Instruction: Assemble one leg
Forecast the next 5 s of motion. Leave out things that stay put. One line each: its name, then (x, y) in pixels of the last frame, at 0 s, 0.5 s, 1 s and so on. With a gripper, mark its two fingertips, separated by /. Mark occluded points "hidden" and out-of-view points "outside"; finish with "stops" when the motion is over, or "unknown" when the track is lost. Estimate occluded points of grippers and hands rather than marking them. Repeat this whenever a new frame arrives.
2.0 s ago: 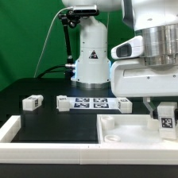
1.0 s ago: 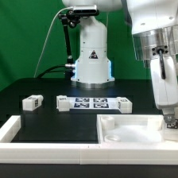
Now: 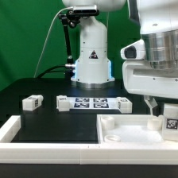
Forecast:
gripper: (159, 115)/outside (154, 120)/outside (164, 119)/outside (166, 118)/(176, 121) (174, 117)/(176, 122) (175, 114)/outside (165, 115)/outside (157, 119)/outside (165, 119)/outside (169, 119)/outside (175, 119)/(176, 124)

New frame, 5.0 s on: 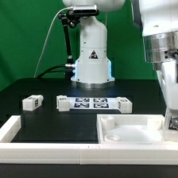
white table leg with marker tags: (174, 125) (171, 125) (169, 125) (170, 125) (170, 125) (170, 125) (171, 125) (171, 125) (170, 125) (170, 125) (167, 124)
gripper: (175, 119)/(176, 124) (176, 116)/(176, 127) (161, 116)/outside (154, 118)/outside (161, 119)/outside (167, 118)/(176, 122) (172, 117)/(173, 123) (169, 115)/(175, 126) (158, 117)/outside (153, 118)/outside (159, 119)/(175, 121)

